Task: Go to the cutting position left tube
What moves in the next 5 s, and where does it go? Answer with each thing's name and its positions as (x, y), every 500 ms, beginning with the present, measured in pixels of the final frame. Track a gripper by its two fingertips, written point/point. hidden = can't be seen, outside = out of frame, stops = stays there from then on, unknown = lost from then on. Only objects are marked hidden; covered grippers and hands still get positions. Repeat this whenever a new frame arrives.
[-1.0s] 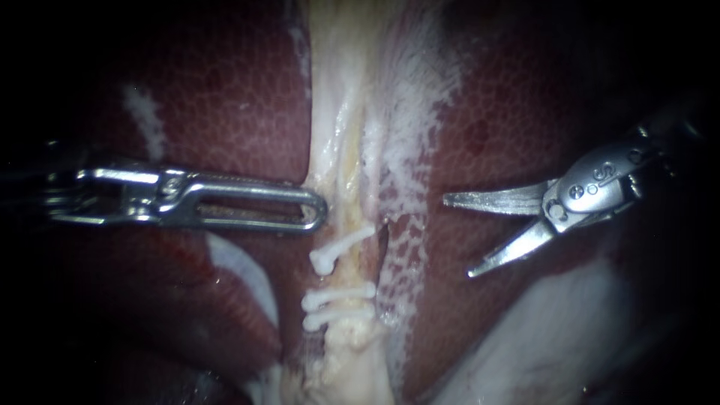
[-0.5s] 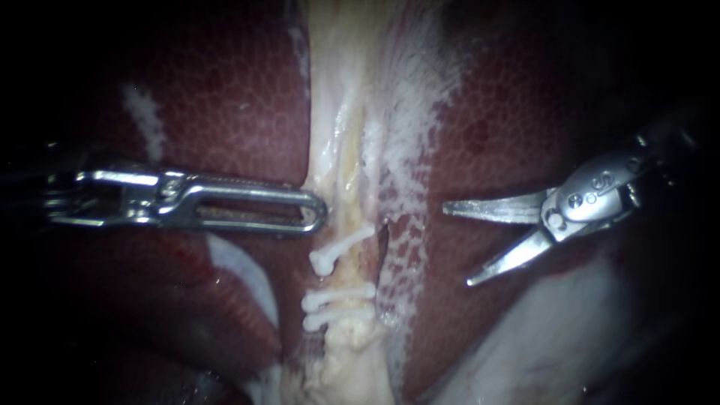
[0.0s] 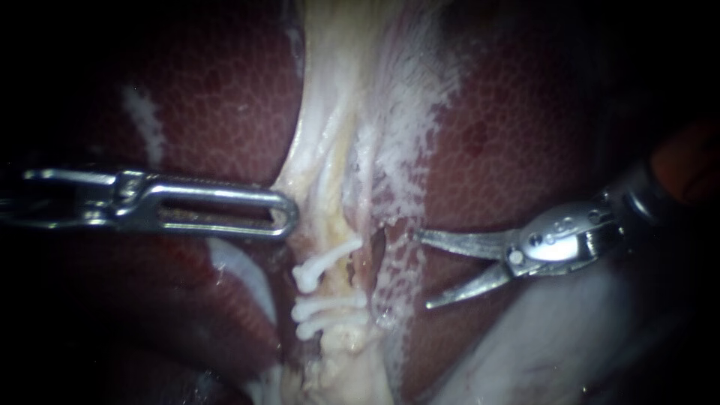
pale duct with white clips: (330, 236) (324, 239) (315, 235) (311, 234) stops
left gripper: (297, 217)/(291, 210) (289, 209)/(282, 204) (277, 197)/(270, 194) (268, 194)/(262, 192) stops
right gripper: (414, 235)/(426, 306) (364, 267)/(377, 334) (335, 264)/(354, 332) (325, 263)/(337, 329) (325, 264)/(334, 327) (316, 267)/(322, 331) (303, 273)/(304, 337) (298, 275)/(296, 333) (292, 278)/(287, 330) (289, 279)/(281, 326) (289, 279)/(281, 323)

